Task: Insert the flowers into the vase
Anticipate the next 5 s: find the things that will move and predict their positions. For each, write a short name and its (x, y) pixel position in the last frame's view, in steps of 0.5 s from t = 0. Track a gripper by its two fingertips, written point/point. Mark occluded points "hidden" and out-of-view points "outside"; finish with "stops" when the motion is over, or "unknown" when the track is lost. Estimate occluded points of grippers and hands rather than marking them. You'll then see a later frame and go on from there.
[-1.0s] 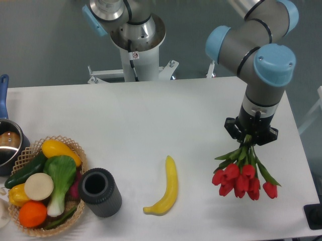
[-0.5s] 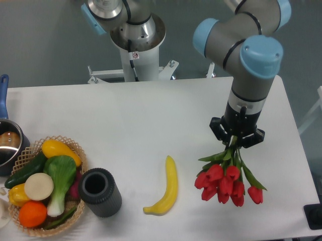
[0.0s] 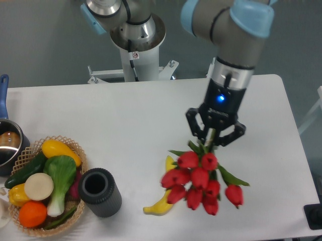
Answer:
red tulip bouquet: (201, 177) (134, 161) (90, 152) (71, 155) (57, 169) (55, 179) (57, 186) (62, 187) (72, 185) (79, 180) (79, 175)
gripper: (204, 154)/(204, 154) (146, 151)/(146, 151) (99, 152)/(99, 152) (91, 154)/(91, 154) (74, 168)/(74, 168) (71, 177)/(70, 176) (74, 185)/(74, 183) (79, 184)/(78, 182) (85, 185)/(81, 178) (106, 191)/(92, 169) (137, 175)/(116, 149)

